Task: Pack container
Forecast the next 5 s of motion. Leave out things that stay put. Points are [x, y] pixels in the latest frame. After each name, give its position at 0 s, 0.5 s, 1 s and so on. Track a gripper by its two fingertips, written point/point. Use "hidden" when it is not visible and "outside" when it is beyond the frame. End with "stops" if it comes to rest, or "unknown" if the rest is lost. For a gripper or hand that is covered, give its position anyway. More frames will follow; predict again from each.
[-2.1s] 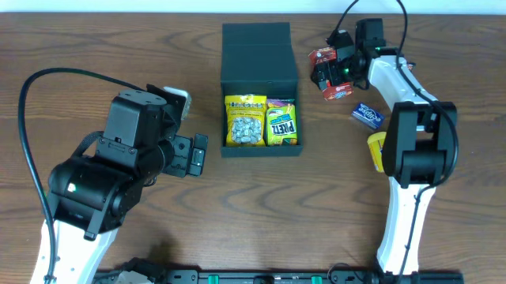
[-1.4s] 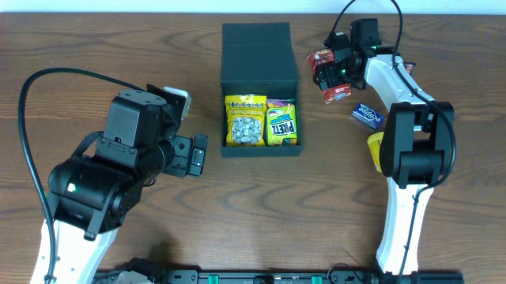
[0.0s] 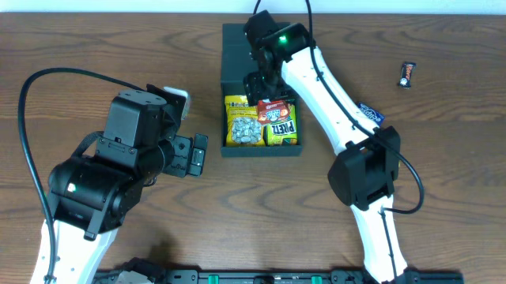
red Hello Panda box: [271, 100] [283, 121] [287, 121] [288, 121] [289, 120] stops
right gripper: [255, 93]/[288, 89] [266, 107]/[300, 106] [264, 106]/[304, 104] [258, 90]/[299, 87] [253, 100]/[291, 95] [247, 109]/[283, 104] [266, 112]/[300, 107] [319, 102]/[354, 101] [373, 93]/[407, 95] [397, 104]/[431, 108] [372, 134]/[406, 136]

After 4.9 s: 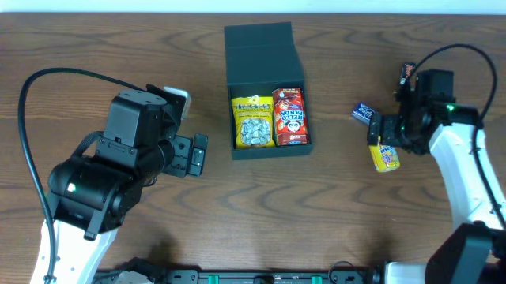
yellow candy bottle: [383, 151] [383, 151] [382, 151] [375, 142] [344, 100] [273, 74] [256, 99] [251, 102] stops
right gripper: [373, 132]/[407, 134] [365, 144]/[400, 146] [362, 148]/[396, 150] [363, 140]/[387, 141] [337, 102]/[357, 98] [277, 89]/[285, 66] [260, 110]/[266, 86] [256, 114]/[261, 89] [258, 105]/[267, 79] [265, 99]/[277, 72] [299, 101]/[314, 77]

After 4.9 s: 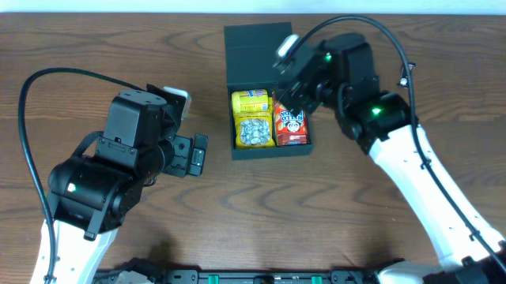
right gripper: [288, 105]/[302, 78] [343, 84]/[364, 75] [390, 68]/[416, 73] [391, 71]/[413, 76] [392, 75]/[410, 79] [392, 76]/[408, 80] [392, 74]/[407, 79] [384, 52]/[403, 57] [384, 62]/[406, 68] [387, 76]/[410, 82] [389, 78]/[410, 84]

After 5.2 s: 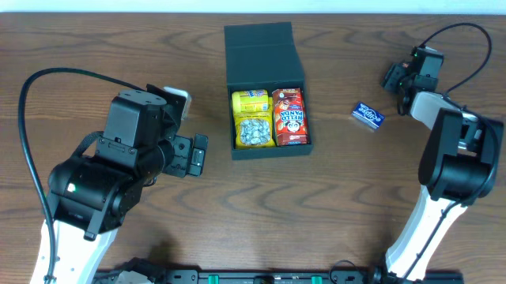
small dark chocolate bar: [402, 73] [403, 73] hidden [350, 36] [309, 61] hidden hidden hidden hidden [270, 123] [270, 123]
right gripper: [389, 78]/[410, 84] [395, 79]/[406, 83] [396, 72]/[408, 76] [358, 55]/[370, 56] [295, 88]/[307, 85] [260, 126]/[273, 123] [263, 128]/[275, 125] [260, 129]/[277, 125] [316, 107]/[338, 105] [372, 86]/[398, 86] [373, 103]/[394, 93]

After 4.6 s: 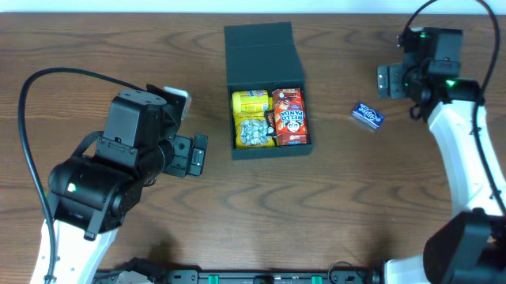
blue Eclipse gum pack: [368, 116] [368, 116] [368, 116] [368, 116] [368, 116] [368, 116] [346, 97] [324, 78] [303, 58] [256, 107] [257, 121]
right gripper: [383, 82]/[410, 82] [370, 108]/[390, 95] [363, 124]/[377, 104] [362, 124]/[375, 106] [363, 124]/[374, 108] [363, 124]/[373, 108] [341, 106]/[354, 93] [320, 88]/[335, 78] [298, 69]/[316, 62] [247, 105]/[266, 103] [249, 119]/[267, 117]

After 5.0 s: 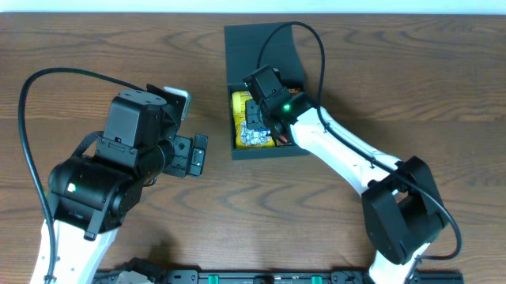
left gripper: [199, 155]/[182, 153] [199, 155]/[182, 153] [199, 155]/[182, 152] [200, 150]/[182, 148] [208, 128]/[189, 126] [222, 87]/[202, 86] [209, 60]/[195, 62] [199, 55]/[195, 60] [214, 57]/[210, 62] [224, 67]/[221, 70] [226, 59]/[224, 63]
right gripper: [249, 119]/[267, 117] [248, 120]/[269, 117] [260, 110]/[283, 107] [301, 92]/[324, 90] [334, 81]/[353, 85] [335, 73]/[347, 77] [329, 68]/[335, 73] [317, 67]/[319, 72] [308, 66]/[310, 70] [302, 65]/[304, 69] [302, 54]/[304, 61]

